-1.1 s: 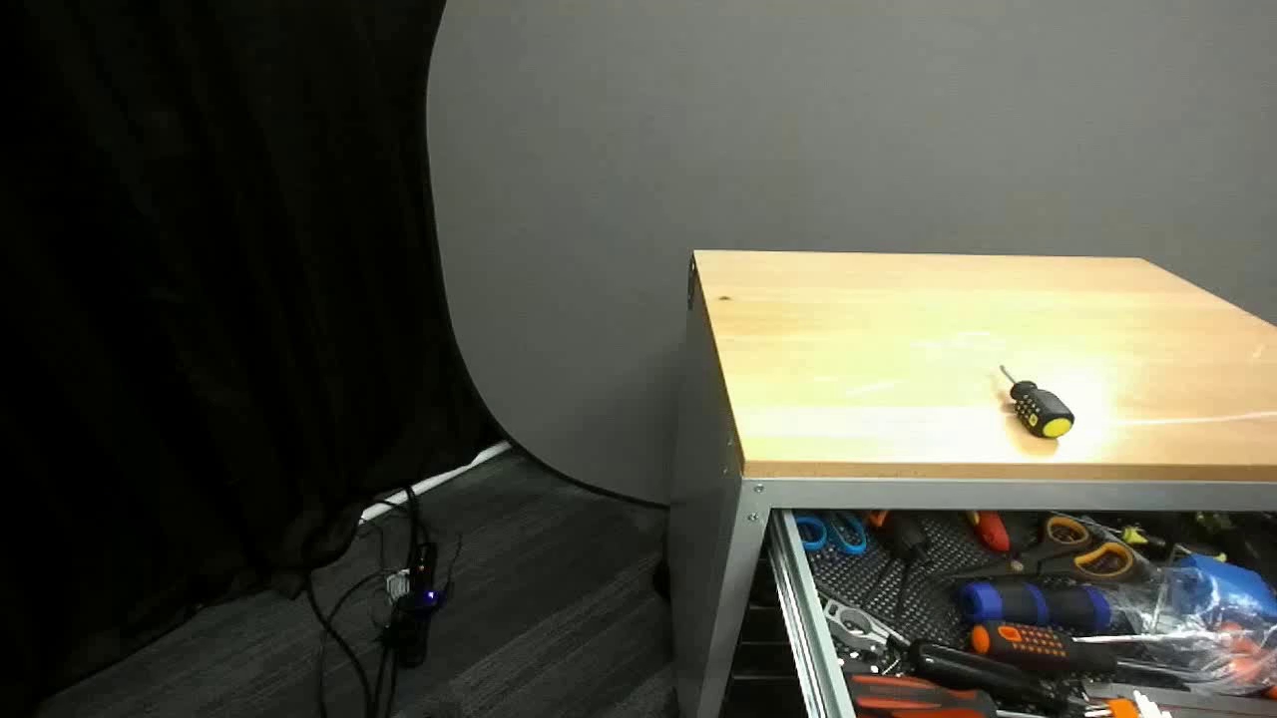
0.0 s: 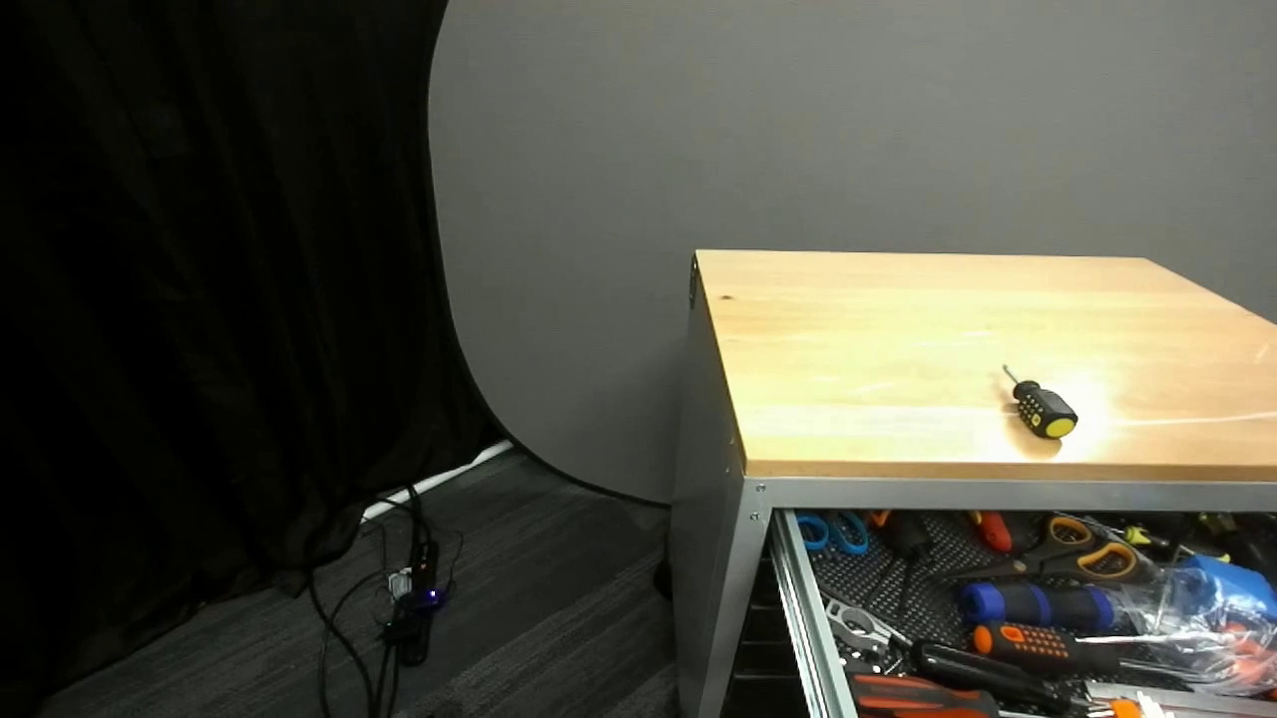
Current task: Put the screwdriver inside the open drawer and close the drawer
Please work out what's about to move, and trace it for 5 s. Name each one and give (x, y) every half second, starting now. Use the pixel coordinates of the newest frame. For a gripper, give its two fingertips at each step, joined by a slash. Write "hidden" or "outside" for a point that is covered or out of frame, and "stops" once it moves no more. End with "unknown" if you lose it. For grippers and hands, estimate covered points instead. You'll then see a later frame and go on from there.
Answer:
stubby black and yellow screwdriver: (1042, 407) (1042, 407) (1042, 407) (1042, 407) (1042, 407) (1055, 411) (1165, 437) (1243, 563) (1187, 664) stops
gripper: outside outside (1229, 393)/(1111, 399) (1116, 397)/(1010, 396) (1093, 400)/(1011, 402) (1068, 418)/(1028, 419) (1187, 446)/(1138, 448) (1264, 565)/(1207, 568) outside/(1178, 590) outside outside

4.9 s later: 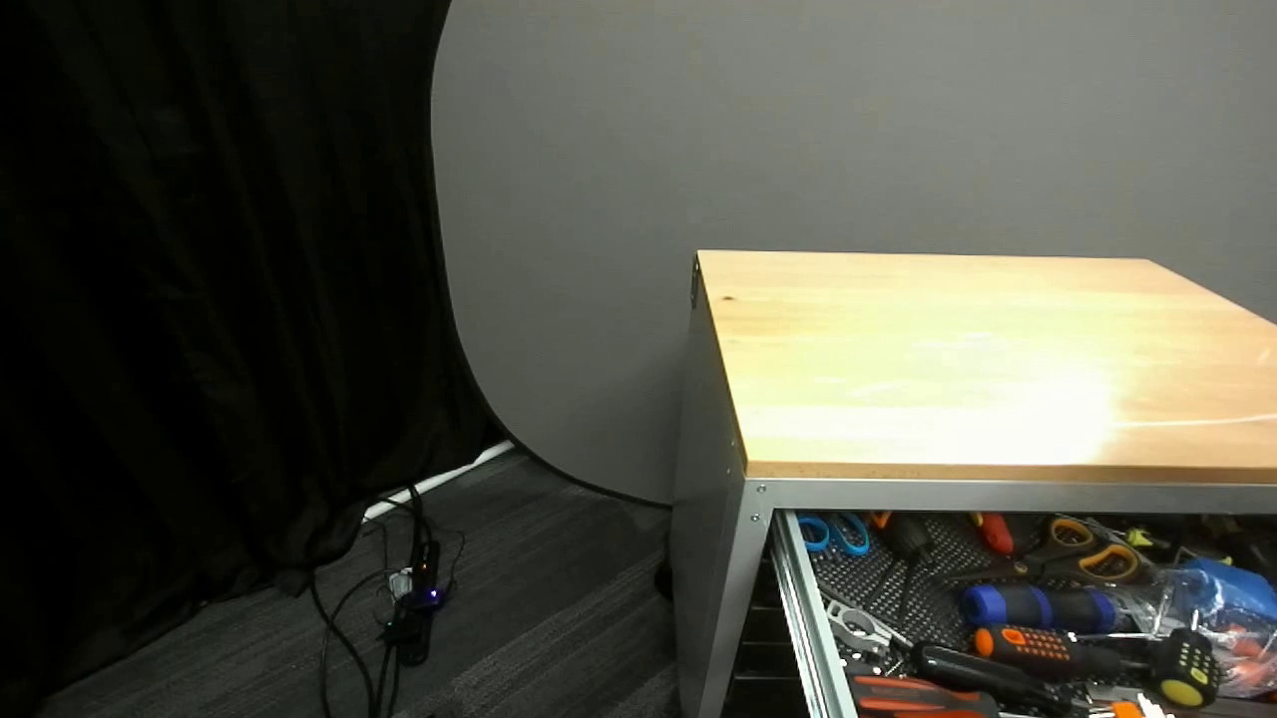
stubby black and yellow screwdriver: (1183, 664) (1183, 664) (1169, 647) (1141, 612) (1103, 566) hidden hidden hidden hidden hidden hidden
metal tool drawer: (1107, 642) (1107, 642) (1100, 631) (1088, 607) (1071, 576) (1063, 563) (1059, 558) (1055, 550) (1050, 538) stops
gripper: outside outside outside outside (1208, 667)/(1199, 667) (1146, 629)/(1137, 629) (1104, 615)/(1095, 616) (1067, 583)/(1060, 586) (1017, 572)/(1011, 575) (1106, 502)/(1051, 521) outside/(1258, 381)

